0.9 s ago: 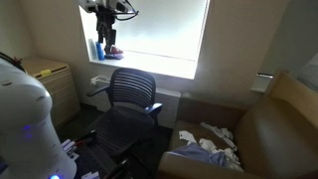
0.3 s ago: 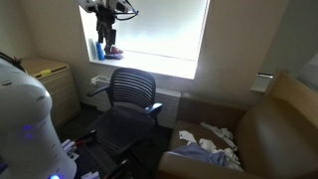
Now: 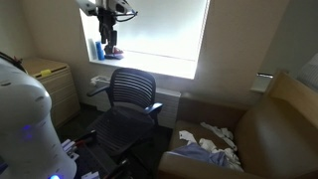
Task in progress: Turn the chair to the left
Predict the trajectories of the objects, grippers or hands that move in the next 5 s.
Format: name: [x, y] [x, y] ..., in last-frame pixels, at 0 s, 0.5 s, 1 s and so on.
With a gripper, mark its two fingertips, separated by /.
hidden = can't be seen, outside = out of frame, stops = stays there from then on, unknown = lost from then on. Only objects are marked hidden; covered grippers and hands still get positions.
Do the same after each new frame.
gripper: [112, 52]/[105, 44] [120, 62]/[116, 54] [139, 79]/[133, 74] [137, 80]/[130, 76] [137, 96]/[127, 91] [138, 98]/[128, 93] [141, 108]/[133, 102] [146, 110]/[137, 107] [148, 113]/[137, 110] [144, 115]/[134, 112] [145, 116]/[136, 113]

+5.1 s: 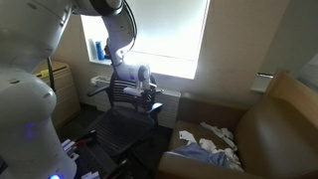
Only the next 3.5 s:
gripper: [146, 116]/[137, 112] [147, 115]/[138, 112] [149, 114]/[141, 111] [149, 116]/[143, 113] [140, 117]/[136, 114] [120, 114]/[119, 113] [115, 109]/[114, 108] [116, 105]/[115, 102]

